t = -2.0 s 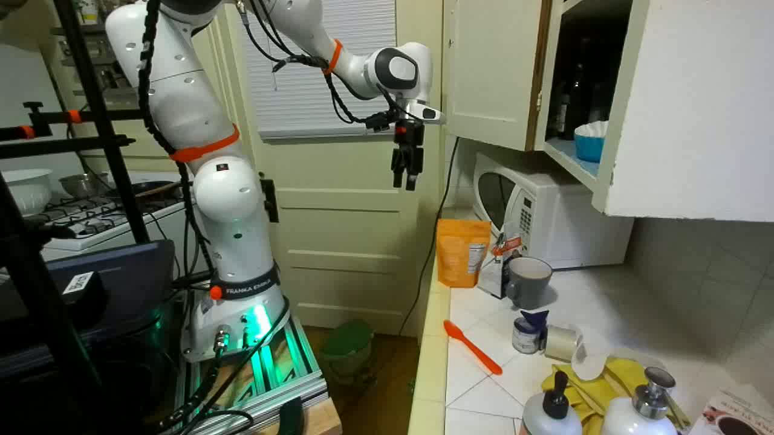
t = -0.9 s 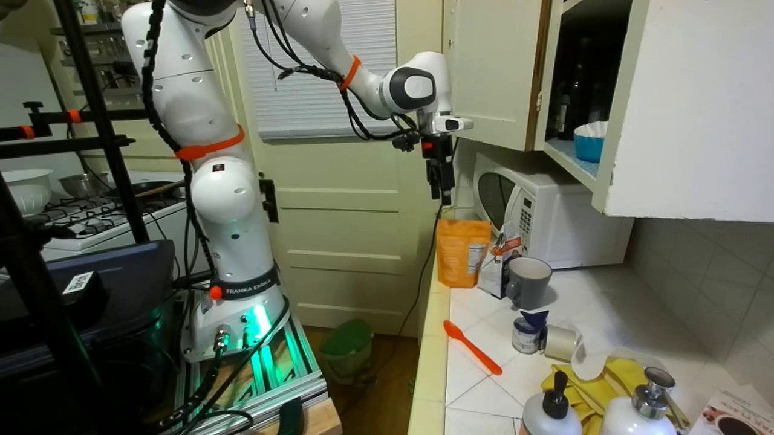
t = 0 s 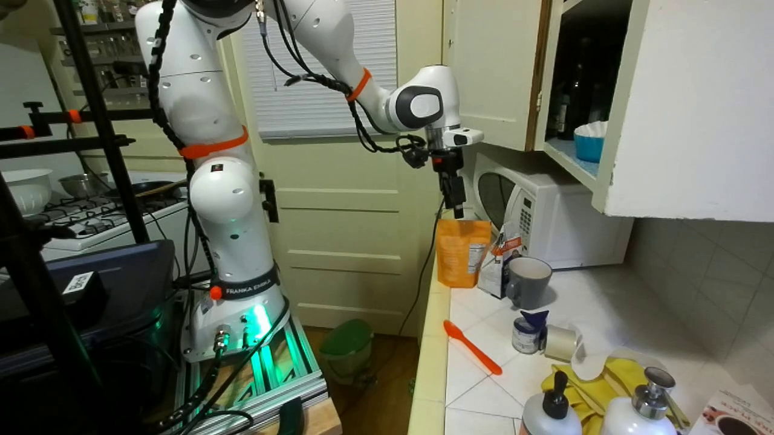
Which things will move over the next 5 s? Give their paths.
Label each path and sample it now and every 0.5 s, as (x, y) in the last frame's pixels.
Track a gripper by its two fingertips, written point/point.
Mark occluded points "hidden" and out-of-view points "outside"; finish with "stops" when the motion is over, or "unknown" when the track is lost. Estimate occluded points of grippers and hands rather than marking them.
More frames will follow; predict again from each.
orange pouch: (462, 253) (462, 253) (462, 253) (463, 253) (466, 248) (472, 227) (483, 206) (493, 188) (504, 171) (514, 153) (520, 132)
gripper: (460, 218)/(450, 209) (457, 226)/(450, 217) (454, 233)/(451, 229) (455, 230)/(455, 230) (459, 227)/(459, 227) (466, 207)/(466, 207) (478, 183)/(478, 183) (494, 160)/(494, 160) (507, 137)/(507, 137) (509, 132)/(509, 132) (514, 107)/(514, 107)

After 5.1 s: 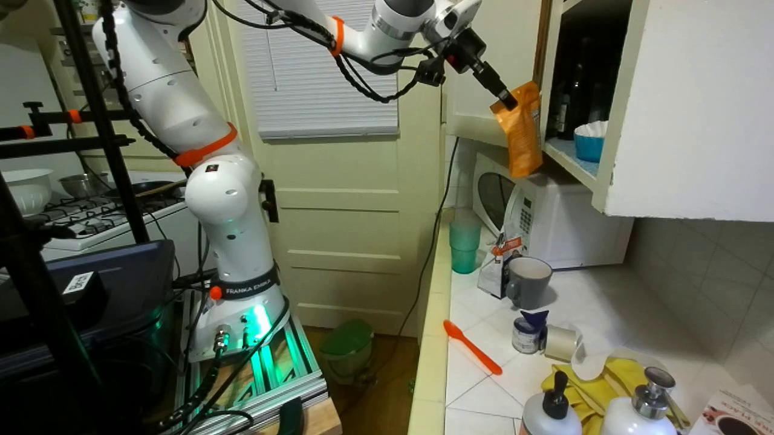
orange pouch: (521, 129) (529, 115) (541, 102) (557, 102) (569, 106) (577, 106) stops
gripper: (515, 106)/(515, 106) (523, 91)/(523, 91) (536, 73)/(536, 73) (556, 76)/(556, 76) (575, 77)/(575, 77) (583, 77)/(583, 76) (582, 74)/(587, 68) (572, 67)/(581, 57) (561, 59)/(571, 49) (529, 63)/(539, 51) (495, 92)/(507, 78)

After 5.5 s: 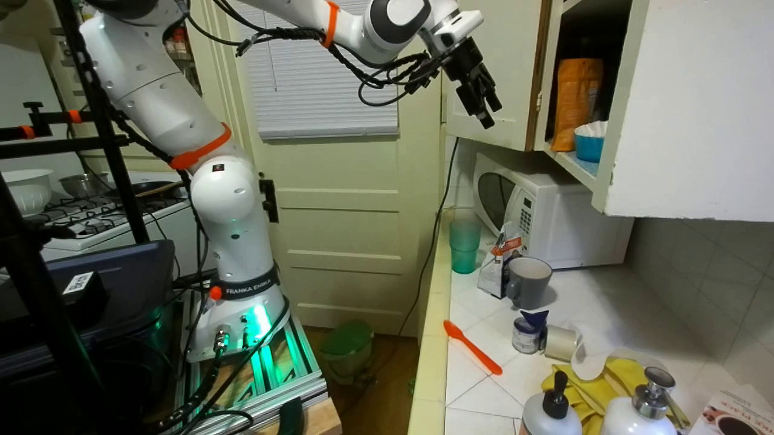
white and navy coffee bag: (502, 262) (502, 262) (502, 262) (502, 262) (502, 262) (502, 262) (501, 262) (503, 259) (510, 241) (516, 218) (519, 188)
gripper: (492, 126)/(499, 110) (494, 168)/(490, 154) (495, 177)/(490, 164) (506, 206)/(490, 194) (512, 222)/(490, 210) (509, 232)/(487, 220) (504, 236)/(495, 232) (504, 233)/(503, 233) (507, 221)/(507, 221) (514, 192)/(513, 192) (509, 164)/(508, 164)

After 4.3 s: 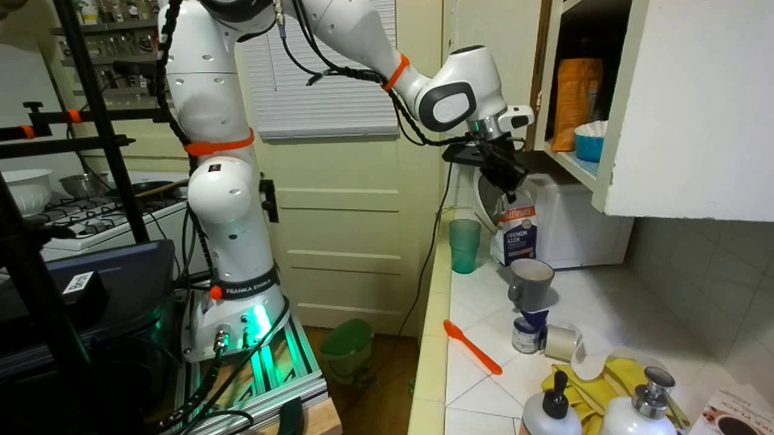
white and navy coffee bag: (515, 228) (518, 198) (521, 167) (525, 138) (540, 126) (556, 114) (567, 106) (573, 106) (578, 106) stops
gripper: (512, 202)/(511, 202) (512, 173)/(511, 173) (509, 140)/(508, 140) (515, 110)/(514, 110) (527, 90)/(526, 91) (543, 72)/(543, 72) (565, 75)/(564, 75) (572, 75)/(570, 75) (581, 75)/(580, 75) (585, 74)/(580, 76) (592, 73)/(566, 81)

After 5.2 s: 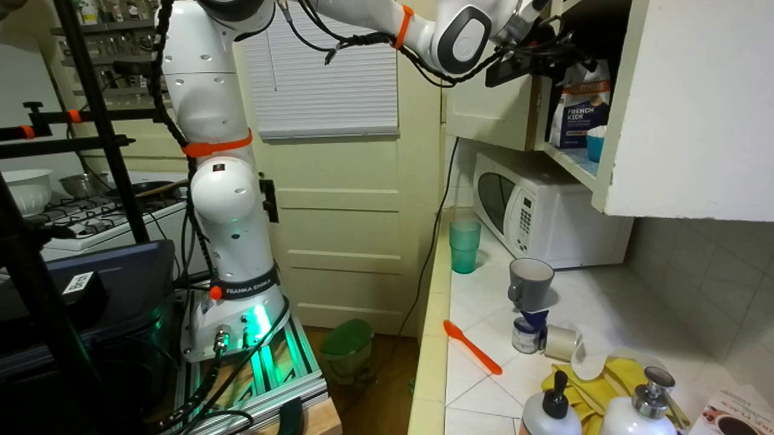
gripper: (594, 68)/(562, 79) (597, 62)/(564, 74) (591, 62)/(561, 70) (556, 66)/(531, 68) (534, 87)/(518, 80) (494, 133)/(495, 118) (470, 179)/(482, 158) (468, 219)/(488, 190) (469, 256)/(490, 221) (465, 264)/(488, 229) (456, 281)/(479, 249)

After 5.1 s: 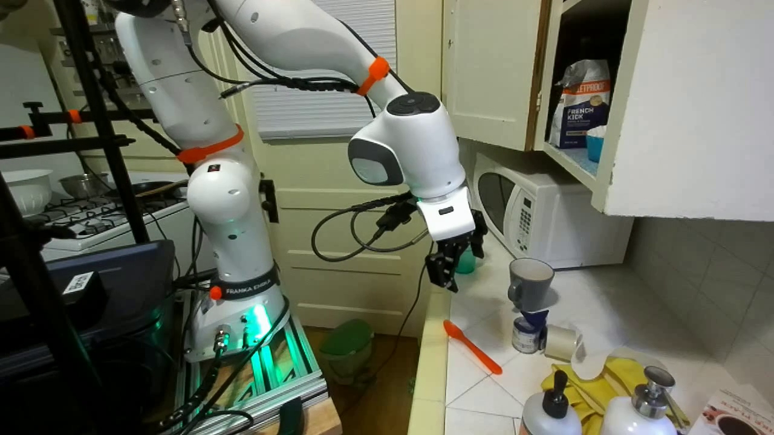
orange plastic spoon: (472, 347) (472, 347) (472, 347) (472, 347) (472, 347) (472, 347) (474, 346) (480, 339) (490, 312) (511, 291) (535, 278)
gripper: (454, 289)/(477, 257) (455, 318)/(473, 289) (451, 342)/(467, 314) (458, 357)/(472, 328) (468, 356)/(479, 334) (471, 356)/(484, 329) (475, 357)/(480, 346) (481, 349)/(482, 345) (493, 321)/(494, 318) (513, 295)/(514, 292) (541, 283)/(542, 279)

